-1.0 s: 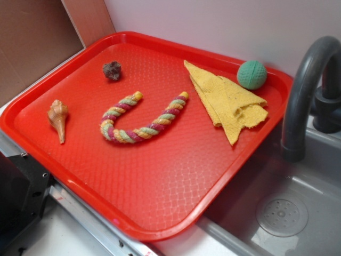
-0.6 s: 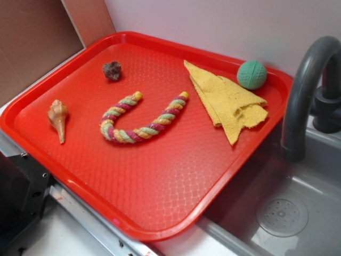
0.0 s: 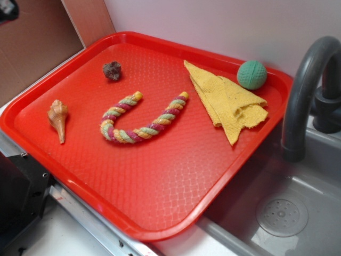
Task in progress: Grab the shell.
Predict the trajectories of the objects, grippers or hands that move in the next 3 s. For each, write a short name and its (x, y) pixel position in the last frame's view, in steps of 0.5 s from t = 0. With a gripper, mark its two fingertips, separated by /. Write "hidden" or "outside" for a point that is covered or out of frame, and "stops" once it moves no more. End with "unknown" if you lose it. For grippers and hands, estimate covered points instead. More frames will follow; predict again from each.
tan spiral seashell: (58, 117) (58, 117) (58, 117) (58, 117) (66, 118) (62, 109) (47, 81)
robot's right gripper: outside/(15, 15) (6, 63)/(46, 44) (27, 93)/(65, 78) (46, 108)/(82, 94) (57, 117)/(88, 107) (61, 117)/(86, 109) (49, 54)/(73, 44)

